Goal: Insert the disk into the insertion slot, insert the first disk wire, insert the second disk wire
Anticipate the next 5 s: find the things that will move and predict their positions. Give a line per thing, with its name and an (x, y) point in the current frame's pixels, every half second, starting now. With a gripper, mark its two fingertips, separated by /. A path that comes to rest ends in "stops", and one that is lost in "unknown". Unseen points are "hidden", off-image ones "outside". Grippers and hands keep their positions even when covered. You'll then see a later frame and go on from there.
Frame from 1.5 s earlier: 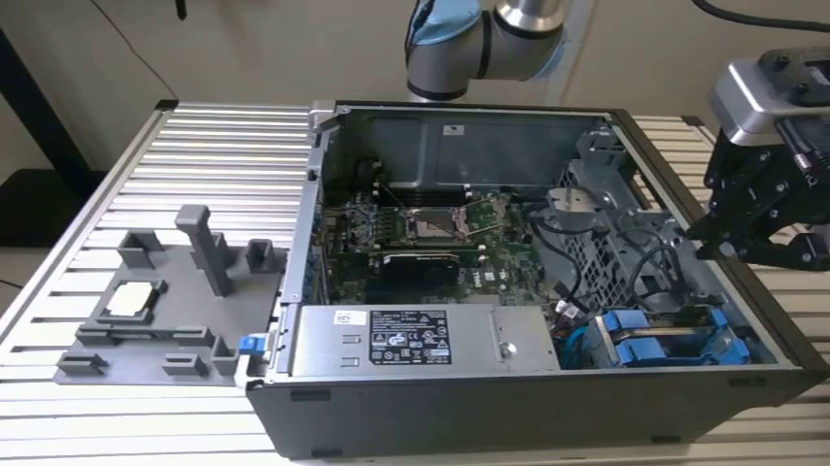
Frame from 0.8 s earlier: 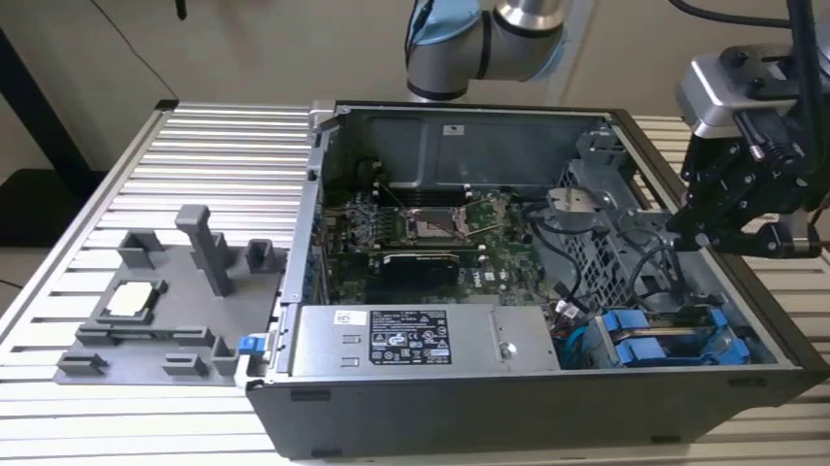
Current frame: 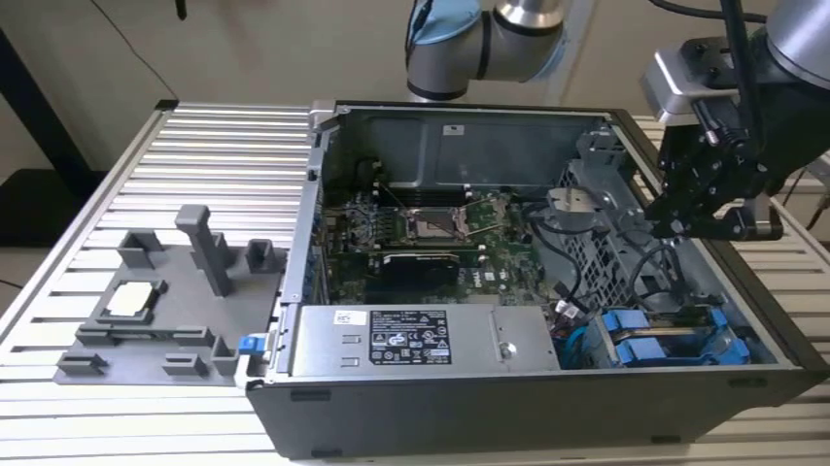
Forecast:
gripper: (656, 214)/(663, 230) (650, 211)/(658, 227) (642, 212)/(649, 228) (631, 214)/(639, 229) (620, 216)/(627, 231) (612, 218)/(619, 233) (604, 219)/(612, 234) (597, 220)/(606, 235) stops

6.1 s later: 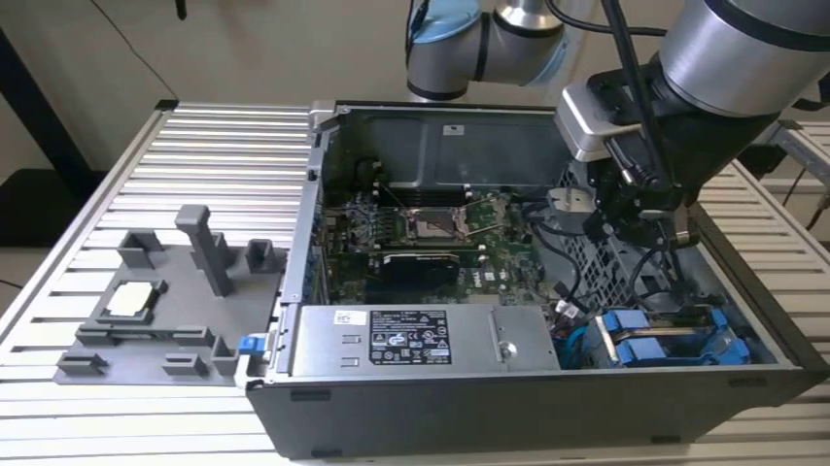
black disk cable: (555, 246) (555, 246) (555, 246) (555, 246) (556, 247) (557, 247) (559, 248) (565, 250) (571, 253) (579, 256) (588, 259)
gripper: (597, 230)/(598, 231) (595, 223)/(603, 236) (596, 225)/(603, 239) (596, 224)/(603, 238) (599, 227)/(602, 233) (600, 228)/(603, 234) (602, 239)/(605, 244) (608, 253)/(612, 258) (610, 255)/(614, 261) (624, 258)/(628, 263) (633, 263)/(637, 269)

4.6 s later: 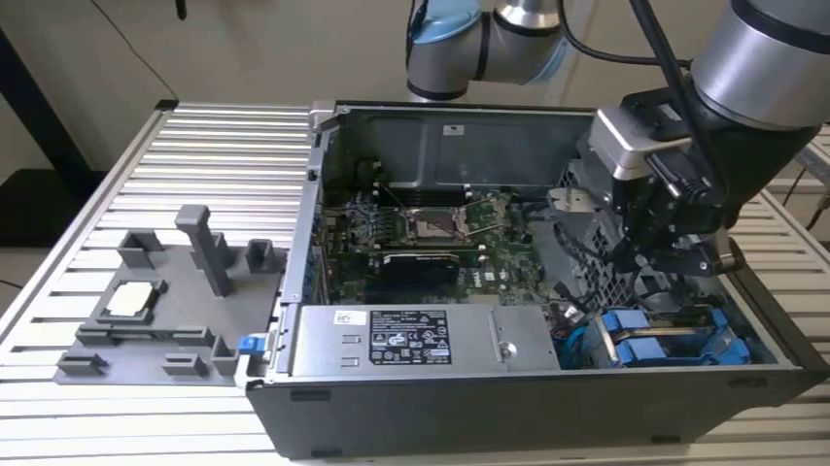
black disk cable: (581, 256) (589, 259) (593, 260) (598, 262) (603, 264) (611, 266) (616, 268) (620, 269) stops
gripper: (626, 259)/(630, 264) (633, 264)/(637, 270) (636, 269)/(640, 275) (640, 276)/(644, 282) (648, 283)/(652, 289) (659, 288)/(663, 294) (667, 293)/(671, 299) (667, 295)/(672, 301) (669, 297)/(673, 304) stops

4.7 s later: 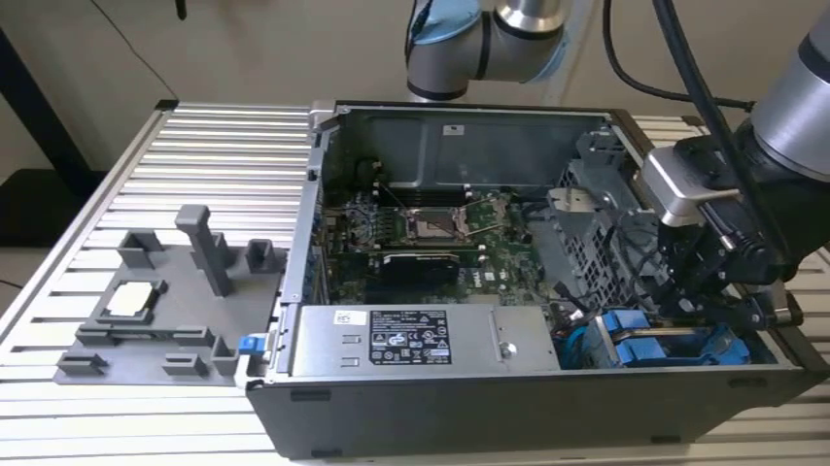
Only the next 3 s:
gripper: (670, 299)/(674, 305) (671, 301)/(675, 307) (672, 301)/(675, 307) (674, 302)/(677, 308) (672, 295)/(682, 315) (679, 285)/(690, 306) (691, 270)/(703, 291)

